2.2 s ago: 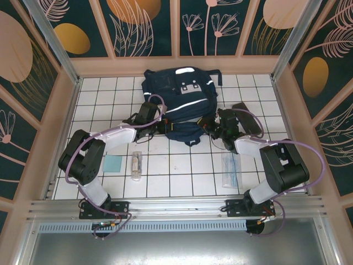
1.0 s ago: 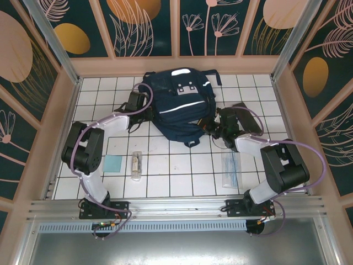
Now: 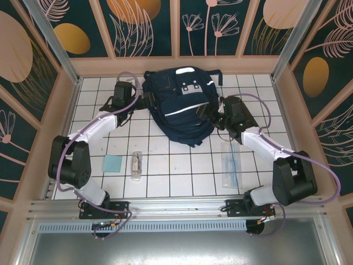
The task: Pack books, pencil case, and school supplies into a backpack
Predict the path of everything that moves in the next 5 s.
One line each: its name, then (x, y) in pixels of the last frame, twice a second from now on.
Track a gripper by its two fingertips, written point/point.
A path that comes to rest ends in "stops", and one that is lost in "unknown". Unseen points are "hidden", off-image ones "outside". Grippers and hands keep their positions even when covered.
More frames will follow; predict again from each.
black pencil case: (247, 119) (247, 119) (247, 119) (247, 119) (247, 119) (247, 119) (246, 119) (245, 118) (245, 116) (222, 110) hidden
robot's left gripper: (127, 101)/(143, 95) (165, 103)/(181, 106) (175, 111)/(189, 118) (175, 111)/(189, 119) (183, 115)/(183, 115) (180, 110)/(181, 110) (177, 101)/(178, 101) (178, 96)/(178, 96) (179, 95)/(179, 95) (181, 92)/(182, 92) (183, 92)/(183, 92)
robot's right gripper: (200, 109)/(212, 115) (229, 103)/(245, 113) (241, 114)/(255, 126) (244, 112)/(259, 124) (243, 112)/(259, 123) (241, 109)/(260, 113) (241, 117)/(258, 118) (240, 120)/(253, 119) (241, 118)/(252, 118) (219, 103)/(230, 105) (189, 110)/(198, 114)

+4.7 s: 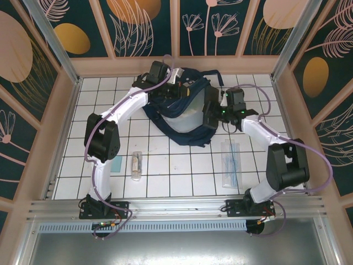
black pencil case: (211, 108) hidden hidden (179, 105) stops
clear pouch with blue ruler set: (231, 164) (231, 164) (231, 164) (231, 164) (231, 164) (232, 164) (232, 164) (228, 164) (217, 162) stops
robot's left gripper: (183, 92)/(183, 92) (182, 90)/(183, 90) (179, 86)/(179, 86) (179, 84)/(179, 84) (179, 85)/(180, 85) (180, 91)/(180, 91) stops
robot's right gripper: (205, 107)/(215, 109) (184, 105)/(193, 110) (175, 90)/(184, 100) (179, 97)/(192, 106) (204, 119)/(222, 125) (224, 154)/(243, 160) (223, 155)/(240, 161) (227, 156)/(236, 159) (226, 151)/(234, 155) (211, 153)/(229, 158) (206, 156)/(225, 158)

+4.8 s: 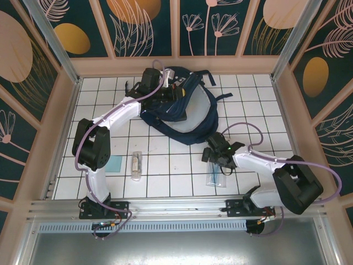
clear pouch with blue ruler set: (217, 162) (217, 161) (217, 160) (217, 155) (221, 146) (210, 125) hidden hidden hidden hidden hidden
robot's left gripper: (178, 91)/(179, 91) (178, 91)/(178, 91) (178, 91)/(178, 91) (178, 91)/(178, 91) (178, 91)/(178, 91) (178, 89)/(178, 89) (178, 88)/(178, 88) (177, 85)/(177, 84) (177, 84)/(177, 83) (178, 84)/(178, 83) (164, 93)/(174, 84)
robot's right gripper: (207, 155)/(225, 158) (209, 156)/(221, 157) (212, 154)/(222, 156) (216, 150)/(217, 150) (223, 143)/(223, 143) (216, 116)/(216, 116) (193, 95)/(193, 95) (173, 88)/(174, 88) (177, 89)/(183, 96) (196, 93)/(210, 101) (202, 106)/(218, 113)

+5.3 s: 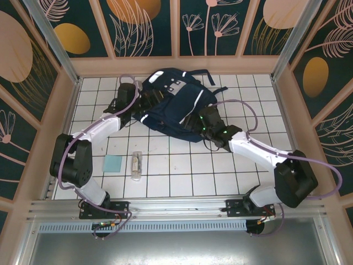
robot's left gripper: (144, 104)/(154, 94) (142, 116)/(152, 105) (142, 117)/(149, 107) (148, 110)/(148, 109) (152, 114)/(152, 114) (152, 114)/(152, 114) (151, 111)/(151, 111) (152, 107)/(152, 106) (154, 110)/(155, 110) stops
robot's right gripper: (187, 120)/(203, 125) (183, 118)/(200, 123) (182, 119)/(199, 124) (167, 128)/(182, 130) (162, 126)/(171, 130) (166, 129)/(170, 130) (173, 134)/(173, 134) (190, 144)/(190, 144) (168, 123)/(175, 124) (164, 123)/(171, 124) (162, 124)/(170, 125)

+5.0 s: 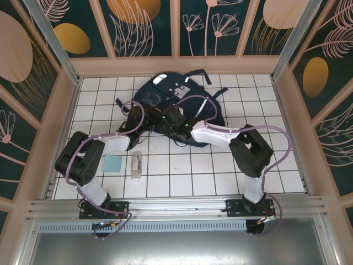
robot's left gripper: (153, 111)/(153, 111) (152, 112)/(152, 112) (153, 110)/(153, 110) (154, 109)/(154, 108) (153, 109)/(153, 109) (152, 102)/(152, 101) (146, 101)/(154, 89) (146, 122)/(152, 111) (155, 118)/(155, 118) stops
robot's right gripper: (162, 124)/(170, 125) (167, 126)/(168, 126) (174, 127)/(174, 127) (188, 132)/(188, 132) (205, 132)/(205, 132) (198, 132)/(198, 132) (172, 132)/(172, 132) (165, 128)/(165, 128) (167, 130)/(167, 130) (180, 129)/(180, 129) (192, 127)/(192, 127)

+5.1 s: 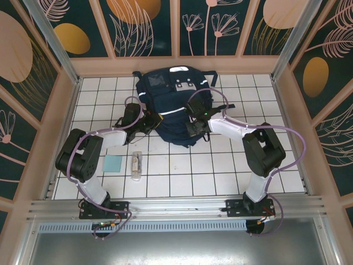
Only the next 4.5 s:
navy blue backpack: (175, 104) (170, 106) (169, 106) (170, 106) (170, 106) (169, 106) (169, 107) stops
robot's left gripper: (155, 118)/(155, 118) (146, 119)/(146, 118) (138, 120)/(146, 111) (140, 128)/(145, 118) (143, 125)/(147, 114) (147, 126)/(151, 115) (158, 132)/(161, 119) (160, 129)/(161, 123) (160, 125)/(160, 125) (159, 126)/(159, 125)
robot's right gripper: (195, 126)/(195, 126) (214, 121)/(214, 121) (202, 121)/(205, 120) (183, 127)/(191, 128) (181, 128)/(187, 129) (183, 130)/(184, 130) (177, 126)/(177, 126) (178, 131)/(178, 131) (188, 130)/(188, 130) (203, 120)/(203, 120)

